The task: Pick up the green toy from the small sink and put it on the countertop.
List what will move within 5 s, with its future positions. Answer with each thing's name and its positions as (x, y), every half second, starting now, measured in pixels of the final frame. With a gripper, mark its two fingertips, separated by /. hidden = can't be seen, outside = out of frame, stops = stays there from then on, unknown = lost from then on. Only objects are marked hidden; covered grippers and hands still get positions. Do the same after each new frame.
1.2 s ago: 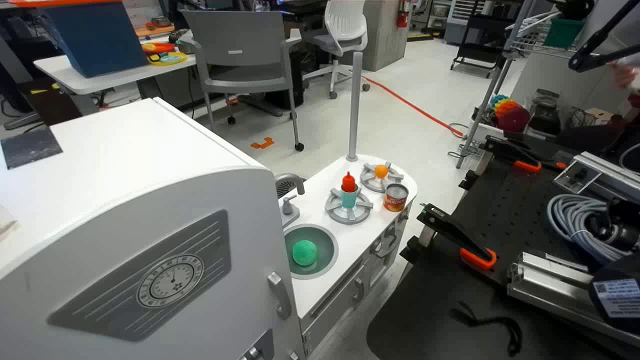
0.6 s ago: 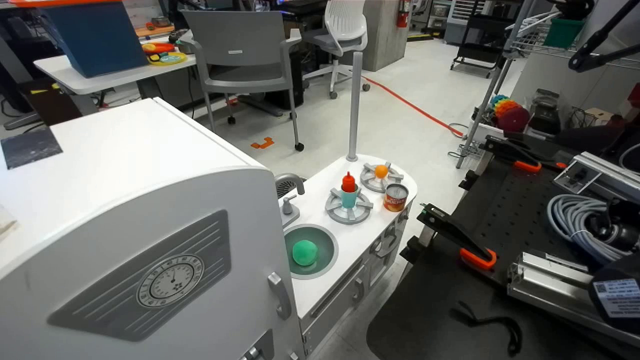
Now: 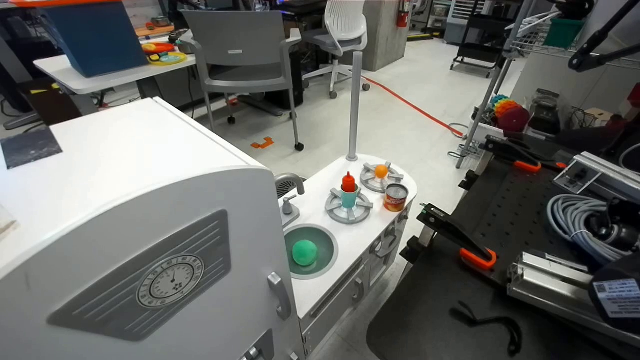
green ball toy: (305, 253) (305, 253) (305, 253) (305, 253) (305, 253) (305, 253) (305, 253) (305, 253) (305, 253) (307, 253) (324, 242)
gripper: outside (475, 22)/(458, 27) (389, 110)/(365, 125) (350, 174)/(330, 194) (329, 217)/(310, 239) (318, 244)/(302, 269) (316, 242)/(303, 268) (313, 251)/(308, 262) (311, 254)/(309, 259) (309, 253)/(306, 259) (330, 243)/(325, 247)

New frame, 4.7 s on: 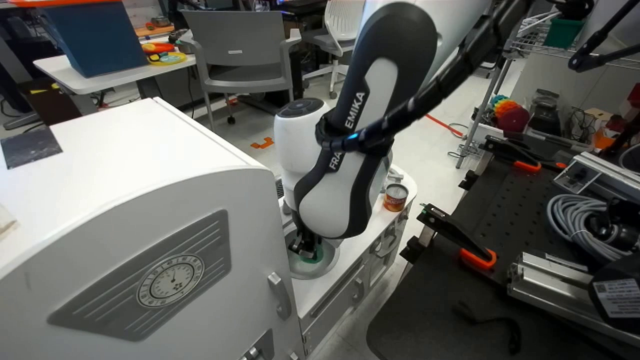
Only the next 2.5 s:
green ball toy: (311, 252) (335, 232) (348, 225) (350, 229) stops
gripper: (316, 251)/(312, 257) (341, 234)/(336, 238) (361, 223)/(356, 226) (355, 231)/(350, 235) (358, 232)/(347, 240) (375, 232)/(348, 250)

